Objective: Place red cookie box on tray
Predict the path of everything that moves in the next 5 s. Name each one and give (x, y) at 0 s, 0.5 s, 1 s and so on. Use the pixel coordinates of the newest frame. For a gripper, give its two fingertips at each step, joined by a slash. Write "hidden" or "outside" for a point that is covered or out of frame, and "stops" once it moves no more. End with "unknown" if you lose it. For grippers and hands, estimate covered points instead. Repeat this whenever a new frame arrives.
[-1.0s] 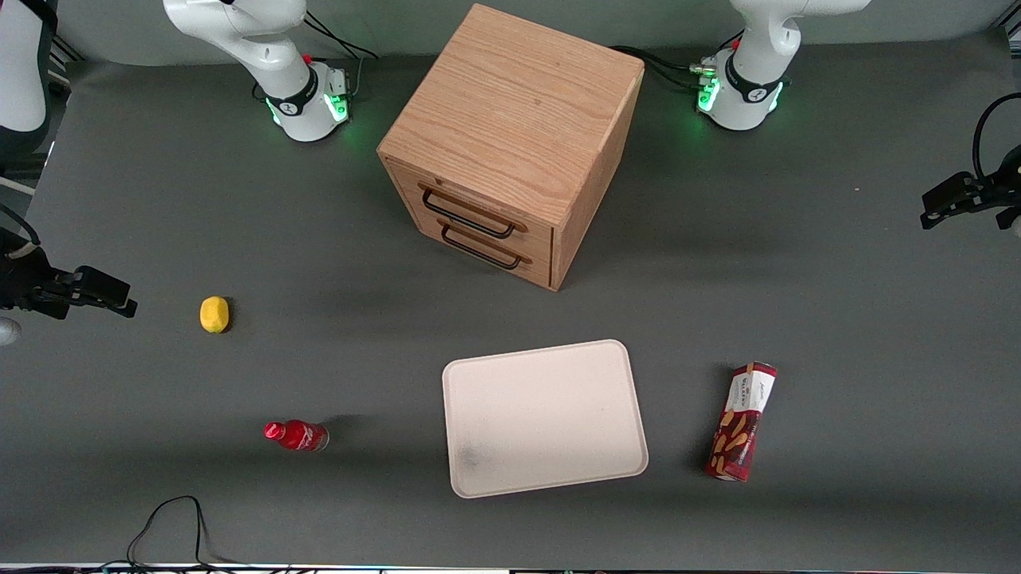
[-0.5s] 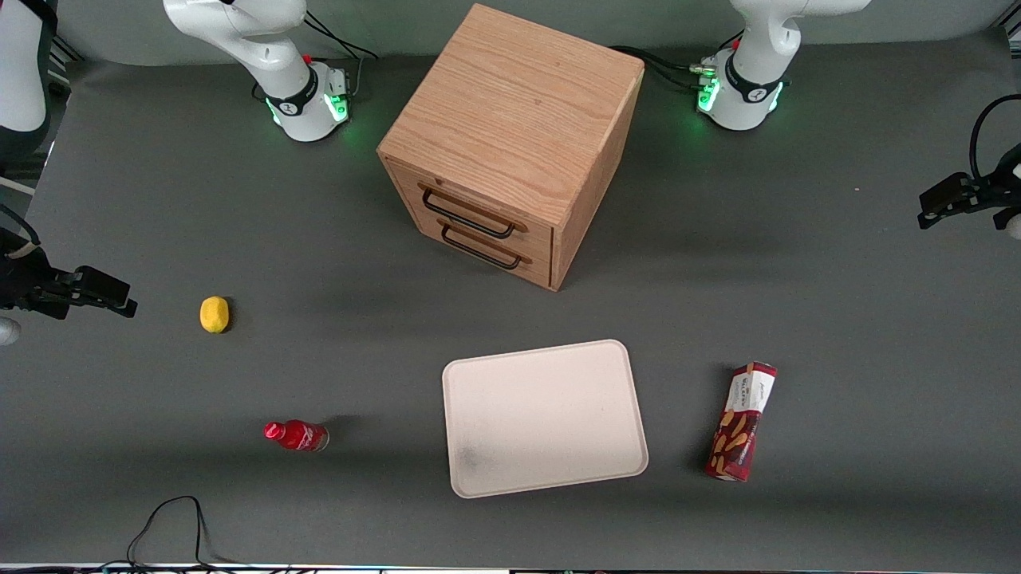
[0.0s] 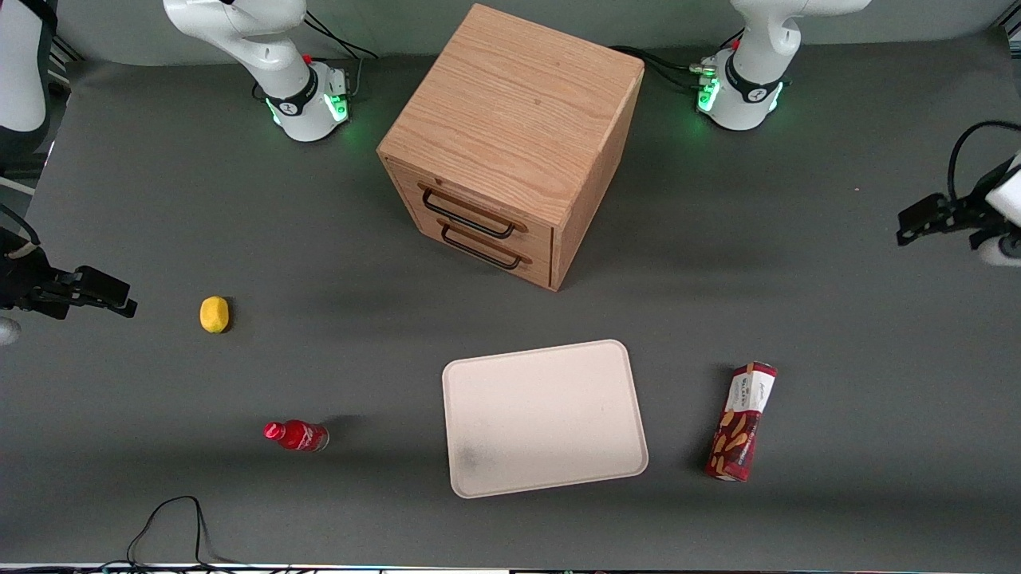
red cookie box: (742, 421) (742, 421) (742, 421) (742, 421) (742, 421) (743, 419) (740, 401) (695, 393) (641, 395) (624, 401) (621, 405)
gripper: (902, 239)/(970, 242) (832, 327)/(892, 343) (766, 375)/(816, 397) (727, 402)/(773, 422) (733, 416)/(754, 425) (747, 419)/(749, 420) (754, 400)/(756, 400) (694, 392)/(696, 391) (640, 390)/(642, 390) (624, 400)/(626, 399) (619, 405)/(626, 404)

